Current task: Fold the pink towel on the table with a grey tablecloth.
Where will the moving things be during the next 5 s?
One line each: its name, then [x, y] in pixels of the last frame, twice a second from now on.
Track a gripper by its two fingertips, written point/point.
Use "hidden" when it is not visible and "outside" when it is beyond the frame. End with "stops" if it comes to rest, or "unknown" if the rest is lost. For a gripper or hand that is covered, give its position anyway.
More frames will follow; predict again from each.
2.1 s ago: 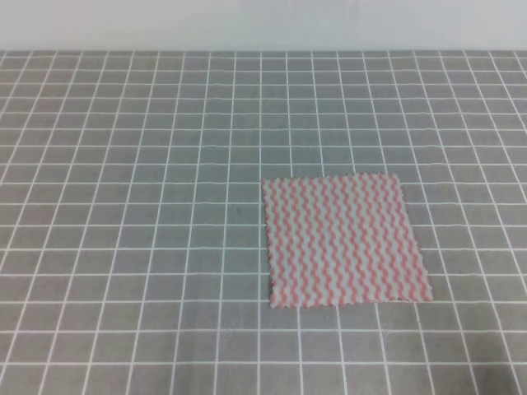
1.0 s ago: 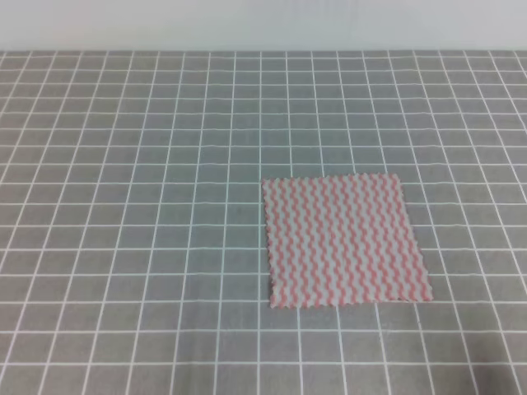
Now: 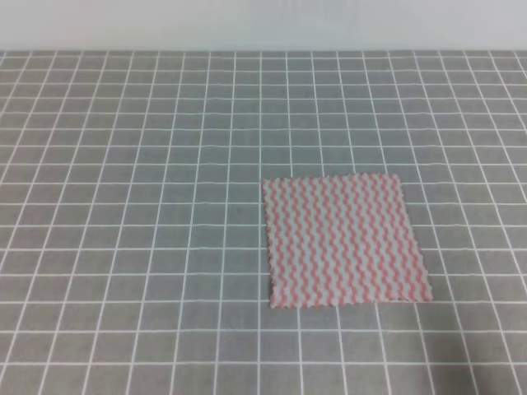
left gripper: outside outside outside [53, 267]/[49, 339] [110, 256]/[111, 302] [175, 245]/[181, 272] [224, 233]/[235, 253] [230, 221]/[243, 240] stops
right gripper: outside outside outside outside outside [479, 240]/[497, 266] [425, 252]/[444, 276] [407, 257]/[421, 288] [405, 266]/[419, 299] [404, 266]/[420, 298] [403, 262]/[422, 291]

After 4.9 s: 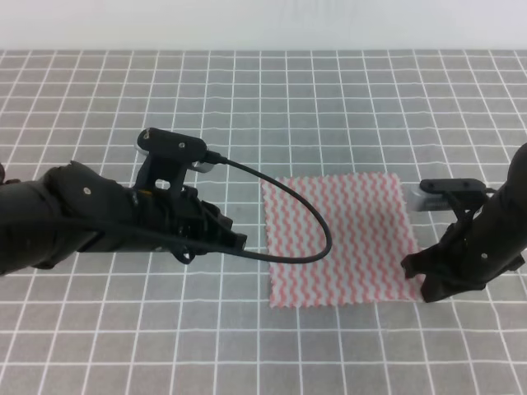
pink and white zigzag towel: [342, 240] [339, 239] [332, 233] [329, 231] [328, 228] [328, 225] [328, 225] [328, 223] [331, 218] stops
left gripper: [231, 223]/[245, 242] [233, 226]/[243, 252] [246, 255]/[234, 291] [285, 295]/[260, 338] [289, 307]/[266, 349] [287, 310]/[267, 351] [290, 308]/[273, 348] [295, 288]/[289, 325] [298, 259]/[297, 299] [299, 241]/[300, 283] [298, 238]/[301, 277]
right gripper: [404, 267]/[423, 295] [399, 245]/[417, 272] [395, 215]/[410, 242] [392, 202]/[406, 228] [389, 188]/[402, 213] [388, 179]/[400, 202] [388, 179]/[400, 202] [388, 179]/[400, 203] [389, 181]/[401, 205] [391, 183]/[404, 207] [392, 184]/[406, 207]

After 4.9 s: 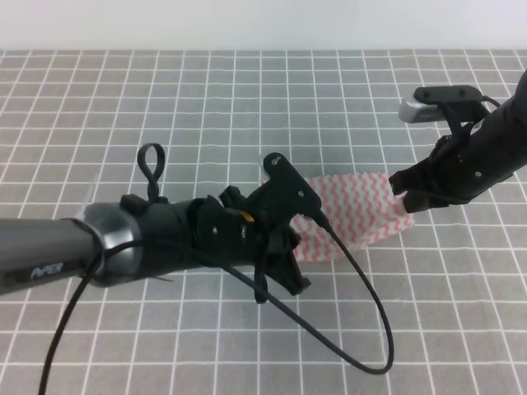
pink and white zigzag towel: [333, 216] [335, 215] [336, 213] [337, 211] [338, 210] [338, 209] [338, 209] [338, 207] stops
left gripper: [298, 239]/[301, 278] [297, 236]/[301, 275] [299, 224]/[304, 263] [296, 210]/[302, 247] [291, 206]/[298, 241] [288, 207]/[296, 240] [291, 202]/[298, 234] [288, 197]/[295, 229] [289, 195]/[296, 226] stops
right gripper: [392, 184]/[406, 207] [391, 188]/[405, 210] [390, 187]/[405, 209] [389, 184]/[404, 205] [388, 181]/[403, 201] [386, 177]/[401, 195] [384, 177]/[400, 194] [382, 175]/[399, 190] [382, 171]/[400, 186] stops

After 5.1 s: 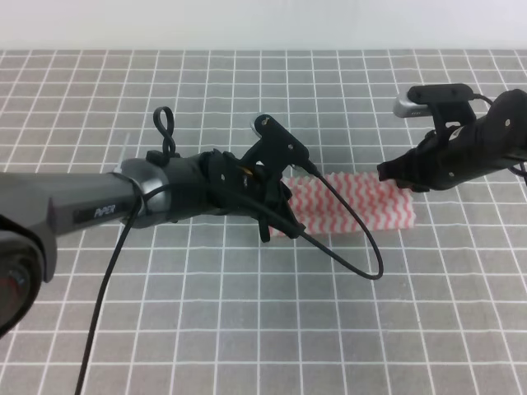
left gripper: [289, 193]/[296, 224] [286, 191]/[294, 221] [284, 186]/[292, 217] [285, 186]/[292, 216] [276, 178]/[284, 208] [275, 171]/[284, 198] [303, 184]/[311, 212] [300, 180]/[309, 208] [297, 175]/[307, 204] [294, 176]/[305, 207] [292, 197]/[302, 225]
right gripper: [380, 171]/[399, 185] [379, 173]/[398, 186] [379, 173]/[398, 185] [378, 168]/[398, 180] [379, 162]/[398, 175] [379, 172]/[398, 186] [378, 177]/[395, 194] [374, 174]/[389, 191] [369, 170]/[383, 188] [382, 169]/[391, 190] [387, 181]/[396, 203]

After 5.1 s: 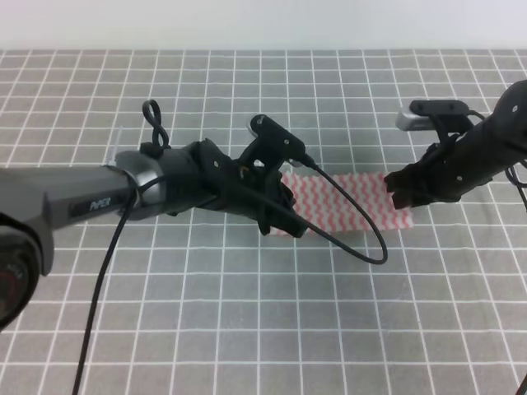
pink and white zigzag towel: [337, 202] [337, 202] [337, 202] [337, 202] [326, 202] [315, 202] [306, 203] [301, 204] [299, 205] stops
left gripper: [292, 200]/[301, 227] [290, 198]/[300, 225] [290, 198]/[300, 225] [290, 198]/[300, 225] [289, 189]/[300, 217] [290, 175]/[300, 206] [285, 125]/[294, 158] [276, 106]/[285, 139] [275, 106]/[284, 138] [275, 105]/[283, 137] [277, 114]/[285, 145]
right gripper: [387, 183]/[396, 205] [388, 183]/[397, 206] [385, 183]/[392, 207] [386, 181]/[396, 207] [359, 166]/[366, 191] [331, 152]/[337, 177] [302, 162]/[307, 187] [279, 173]/[285, 198] [267, 177]/[274, 201] [265, 179]/[265, 204] [282, 193]/[286, 218]

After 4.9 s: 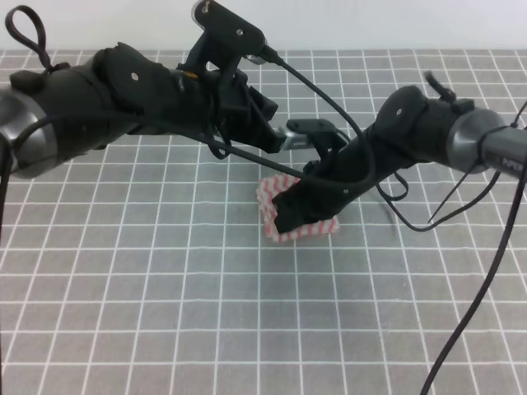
left gripper: [276, 108]/[284, 140] [282, 140]/[287, 167] [280, 195]/[283, 217] [246, 89]/[251, 123] [124, 45]/[117, 138] [56, 235]/[29, 385] [57, 266]/[44, 361] [57, 297]/[60, 337] [58, 310]/[66, 328] [59, 312]/[68, 331] [59, 314]/[69, 332]
right gripper: [275, 202]/[279, 228] [310, 156]/[315, 176] [314, 158]/[322, 177] [320, 64]/[323, 76] [404, 7]/[436, 22] [502, 76]/[510, 120] outside outside [515, 191]/[525, 206] outside outside

